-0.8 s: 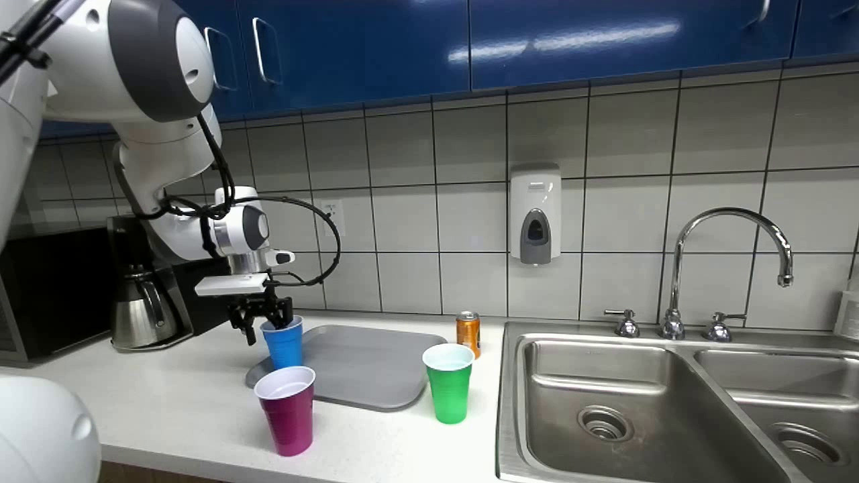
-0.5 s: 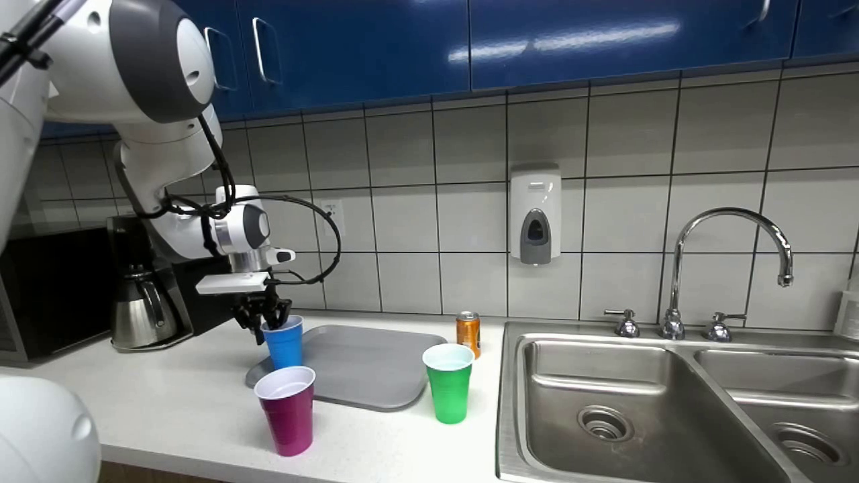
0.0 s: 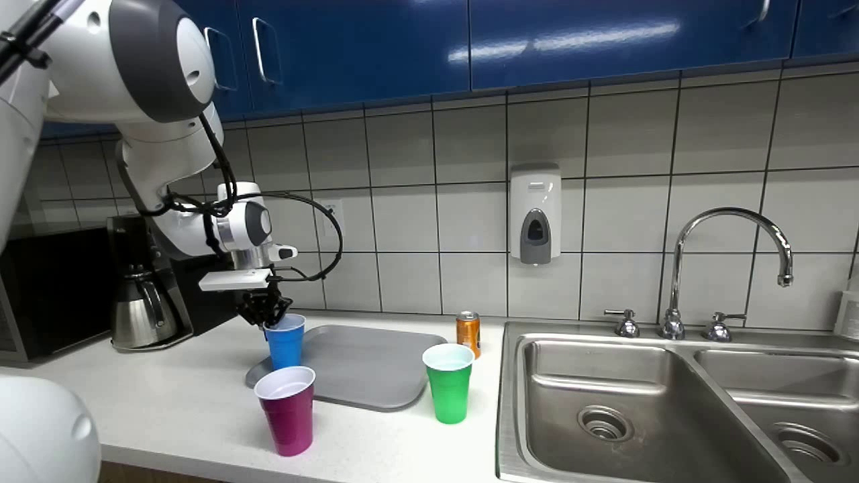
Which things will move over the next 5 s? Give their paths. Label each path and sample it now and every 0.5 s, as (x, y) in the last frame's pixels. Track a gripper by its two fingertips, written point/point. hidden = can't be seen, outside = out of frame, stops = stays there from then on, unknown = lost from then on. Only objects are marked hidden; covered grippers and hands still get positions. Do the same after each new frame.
blue plastic cup: (285, 343) (283, 335) (263, 329) (239, 327) (216, 339) (209, 356) stops
gripper: (272, 339)/(271, 339) (271, 331)/(271, 331) (256, 319)/(255, 319) (226, 322)/(225, 323) (203, 334)/(202, 334) (194, 353)/(192, 353) (195, 355)/(188, 357) (207, 351)/(175, 358) (212, 336)/(167, 345) (210, 318)/(165, 327) (219, 309)/(174, 318)

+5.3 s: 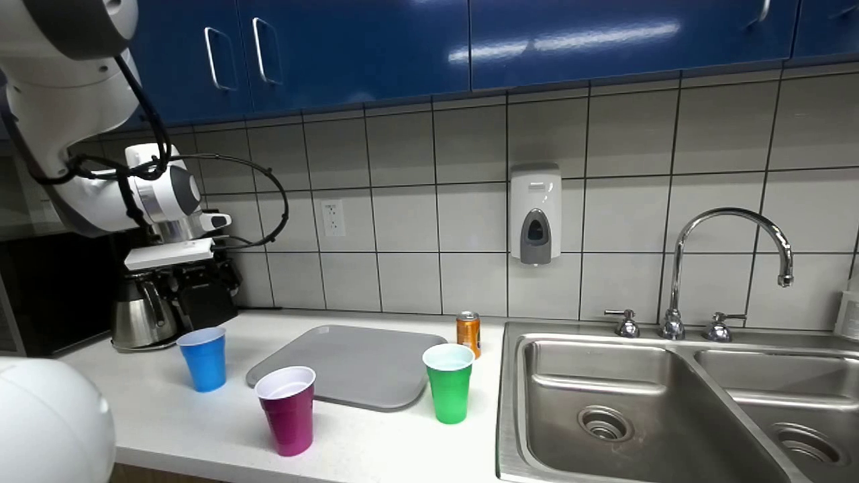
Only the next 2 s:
gripper: (232, 304)/(189, 313) (259, 299)/(218, 308) (276, 295)/(236, 303) (288, 291)/(247, 299) (294, 287)/(253, 295)

